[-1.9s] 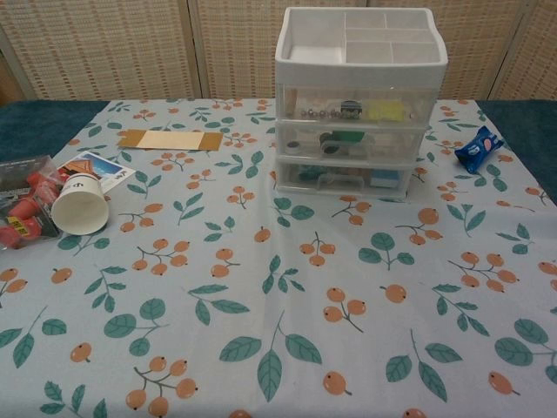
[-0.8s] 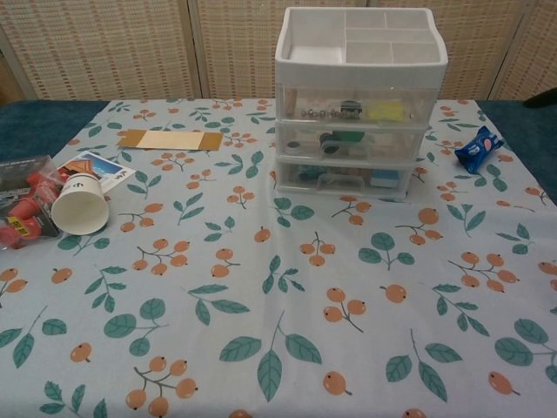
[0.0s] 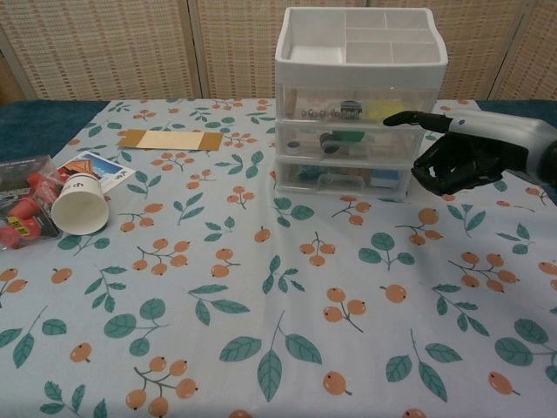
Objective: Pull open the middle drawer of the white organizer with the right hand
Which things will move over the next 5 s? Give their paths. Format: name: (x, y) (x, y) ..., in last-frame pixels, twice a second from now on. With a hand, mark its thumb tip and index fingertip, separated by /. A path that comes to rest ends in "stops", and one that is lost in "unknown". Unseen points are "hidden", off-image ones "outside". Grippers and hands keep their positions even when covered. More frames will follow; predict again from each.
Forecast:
clear plastic drawer with small items: (357, 103) (357, 103) (357, 103) (357, 103) (354, 106) (355, 112) (355, 113) (355, 113) (355, 113) (355, 116) (356, 125)
black bottle cap: (351, 108) (351, 108) (351, 108) (350, 108) (348, 112) (349, 119) (349, 121) (349, 121) (349, 121) (349, 125) (350, 138)
right robot hand: (413, 170)/(384, 123) (367, 163)/(343, 120) (357, 159)/(333, 121) (347, 158)/(326, 119) (349, 160)/(323, 127) (358, 171)/(325, 141) (376, 180)/(333, 142) (401, 141)/(355, 97) (408, 138)/(364, 96) (412, 148)/(367, 114) (415, 155)/(369, 135)

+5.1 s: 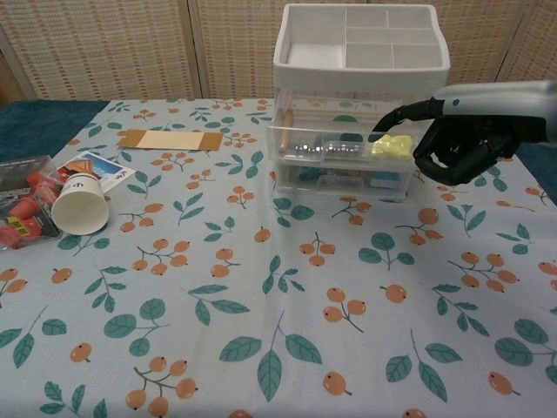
clear plastic drawer with small items: (356, 126) (358, 137) stops
black bottle cap: (351, 141) (352, 156) (352, 159) (352, 159) (352, 159) (352, 159) (353, 158) (356, 156) (354, 157) (348, 143) (395, 119)
right robot hand: (416, 157)/(370, 139) (422, 173)/(372, 155) (437, 155)/(375, 111) (410, 107)/(340, 57) (366, 130)/(319, 100) (360, 150)/(322, 128) (359, 158)/(329, 144) (362, 159)/(341, 149) (358, 158)/(349, 150) (351, 144)/(349, 136) (397, 121)/(396, 110)

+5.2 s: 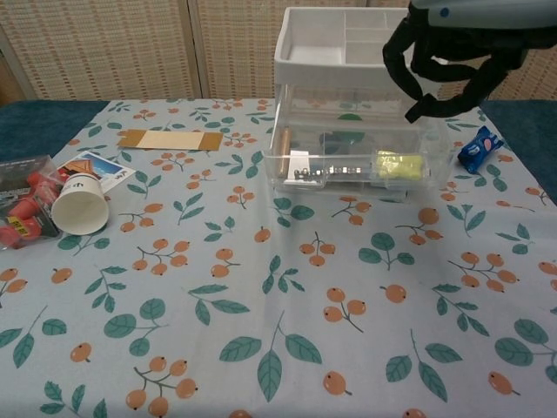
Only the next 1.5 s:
black bottle cap: (419, 109) (489, 199) (455, 250) (433, 267)
right robot hand: (420, 111)/(420, 98) (491, 200)/(490, 189) (468, 238)/(453, 223) (517, 217)/(482, 192)

